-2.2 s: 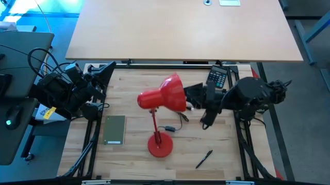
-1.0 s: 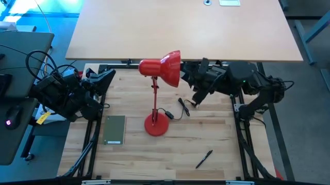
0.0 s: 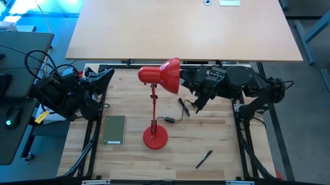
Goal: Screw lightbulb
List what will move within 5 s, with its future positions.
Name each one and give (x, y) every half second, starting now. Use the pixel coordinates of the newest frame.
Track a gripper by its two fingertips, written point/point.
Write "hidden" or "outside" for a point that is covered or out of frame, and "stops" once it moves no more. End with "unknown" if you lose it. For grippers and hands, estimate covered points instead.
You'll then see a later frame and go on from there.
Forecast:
robot's left gripper: (114, 70)/(114, 70) (113, 69)/(113, 69) (113, 69)/(113, 69) (113, 69)/(113, 69) (113, 68)/(113, 68) (117, 73)/(117, 73) (123, 79)/(123, 79) stops
robot's right gripper: (175, 80)/(174, 74) (177, 79)/(177, 70) (182, 82)/(181, 75) (193, 82)/(196, 65) (204, 89)/(200, 76) (189, 88)/(188, 82) (193, 96)/(193, 79) (186, 78)/(185, 68) (185, 83)/(185, 74) (183, 89)/(184, 79) (185, 89)/(185, 81)

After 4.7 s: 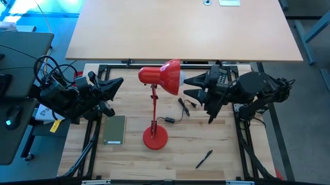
white lightbulb: (175, 78) (175, 78) (175, 78) (175, 78) (175, 78) (175, 78) (175, 78) (175, 77) (174, 77) (170, 77) (168, 75)
robot's left gripper: (123, 79)/(123, 79) (123, 79)/(123, 79) (122, 79)/(122, 79) (122, 79)/(122, 79) (121, 77)/(121, 77) (118, 73)/(118, 73) (120, 75)/(120, 75) (122, 78)/(122, 78) (126, 72)/(126, 72) (131, 67)/(131, 67) (134, 70)/(134, 70)
robot's right gripper: (184, 91)/(184, 81) (186, 89)/(185, 82) (186, 89)/(188, 78) (186, 89)/(188, 77) (188, 87)/(190, 74) (193, 75)/(195, 75) (186, 75)/(187, 80) (182, 77)/(183, 82) (180, 74)/(180, 80) (175, 76)/(176, 81) (173, 74)/(174, 80)

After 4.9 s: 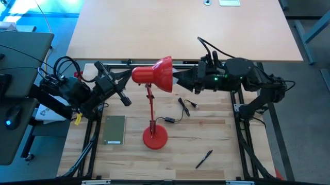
robot's left gripper: (134, 69)/(134, 69) (136, 73)/(136, 73) (135, 73)/(135, 73) (136, 73)/(136, 73) (135, 73)/(135, 73) (135, 75)/(135, 75) (135, 75)/(135, 75) (134, 75)/(134, 75) (135, 75)/(135, 75) (134, 75)/(134, 75) (128, 75)/(128, 75)
robot's right gripper: (172, 75)/(174, 80) (173, 73)/(174, 78) (172, 72)/(173, 75) (175, 73)/(176, 75) (181, 73)/(183, 77) (177, 64)/(177, 70) (169, 69)/(169, 74) (167, 68)/(166, 72) (168, 72)/(167, 72) (169, 78)/(166, 68) (169, 79)/(166, 66)

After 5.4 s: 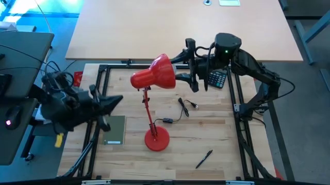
red desk lamp: (155, 98) (151, 98) (149, 103) (149, 107) (150, 110) stops
white lightbulb: (167, 71) (162, 72) (163, 77) (164, 83) (164, 88) (164, 86) (164, 88) stops
robot's left gripper: (123, 96)/(123, 96) (147, 112)/(147, 112) (147, 111)/(147, 111) (142, 104)/(142, 104) (143, 102)/(143, 102) (142, 101)/(142, 101) (142, 101)/(142, 101) (142, 103)/(142, 103) (141, 102)/(141, 102) stops
robot's right gripper: (169, 77)/(166, 65) (166, 76)/(165, 67) (165, 78)/(165, 76) (165, 81)/(166, 80) (166, 94)/(166, 82) (167, 92)/(166, 79) (166, 87)/(166, 88) (166, 86)/(167, 91) stops

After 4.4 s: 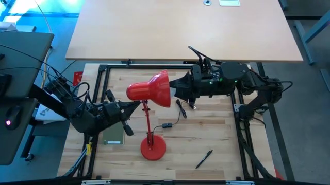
robot's right gripper: (166, 85)/(167, 92) (166, 86)/(167, 93) (166, 87)/(167, 93) (166, 87)/(167, 93) (166, 87)/(167, 93) (166, 86)/(166, 92) (166, 85)/(166, 91) (166, 84)/(167, 90) (166, 84)/(167, 91) (167, 85)/(167, 92) (175, 84)/(174, 90)

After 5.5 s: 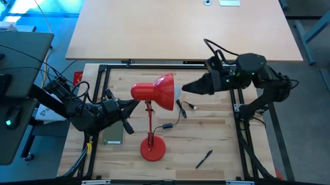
red desk lamp: (153, 113) (153, 114) (153, 113) (153, 113) (153, 114) (151, 114) (149, 114) (147, 115) stops
white lightbulb: (170, 92) (169, 93) (169, 93) (169, 93) (169, 93) (167, 94) (165, 94) (163, 95) stops
robot's left gripper: (140, 99)/(140, 99) (140, 99)/(140, 99) (134, 89)/(134, 89) (131, 81)/(131, 81) stops
robot's right gripper: (183, 87)/(182, 89) (204, 94)/(203, 83) (200, 85)/(199, 71) (184, 87)/(183, 79) (177, 94)/(176, 85) (173, 96)/(173, 87) (167, 99)/(167, 90) (167, 99)/(167, 91) (164, 98)/(164, 91) (164, 98)/(164, 90) (164, 99)/(165, 85)

